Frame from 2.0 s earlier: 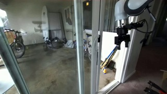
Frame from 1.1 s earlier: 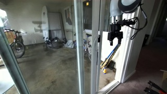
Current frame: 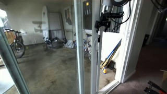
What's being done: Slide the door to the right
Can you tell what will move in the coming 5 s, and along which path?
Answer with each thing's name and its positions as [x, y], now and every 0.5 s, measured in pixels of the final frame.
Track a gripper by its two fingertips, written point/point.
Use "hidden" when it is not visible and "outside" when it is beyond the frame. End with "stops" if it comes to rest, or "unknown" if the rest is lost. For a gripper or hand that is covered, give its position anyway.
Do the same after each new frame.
white-framed sliding glass door: [50, 46] [50, 46] [50, 46] [50, 46] [50, 46] [50, 46] [52, 46] [54, 46] [57, 45] [62, 44] [67, 44]
gripper: [105, 32]/[97, 32] [104, 32]/[97, 32] [104, 34]/[97, 34] [104, 36]/[96, 37] [104, 37]/[97, 38] [106, 37]/[98, 37] [110, 36]/[102, 36] [114, 36]/[106, 36] [118, 35]/[110, 35] [121, 35]/[114, 34] [124, 35]/[117, 34]

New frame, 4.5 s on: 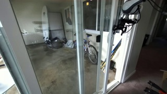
white-framed sliding glass door: [62, 44] [68, 44] [73, 44] stops
gripper: [121, 35]/[114, 34] [124, 35]/[117, 34] [129, 36]/[122, 34] [130, 37]/[123, 35] [127, 35]/[120, 34] [126, 32]/[119, 31] [125, 33]/[119, 32] [125, 33]/[119, 32] [125, 34]/[118, 32] [125, 35]/[118, 33] [125, 35]/[118, 34]

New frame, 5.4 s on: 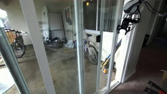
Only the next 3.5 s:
white-framed sliding glass door: [74, 44] [80, 44] [89, 44] [96, 44] [100, 43] stops
gripper: [125, 35]/[118, 34] [128, 34]/[121, 33] [131, 34]/[124, 33] [134, 34]/[127, 32] [136, 34]/[130, 32] [136, 41]/[130, 40] [137, 44]/[131, 45] [139, 46]/[132, 46]

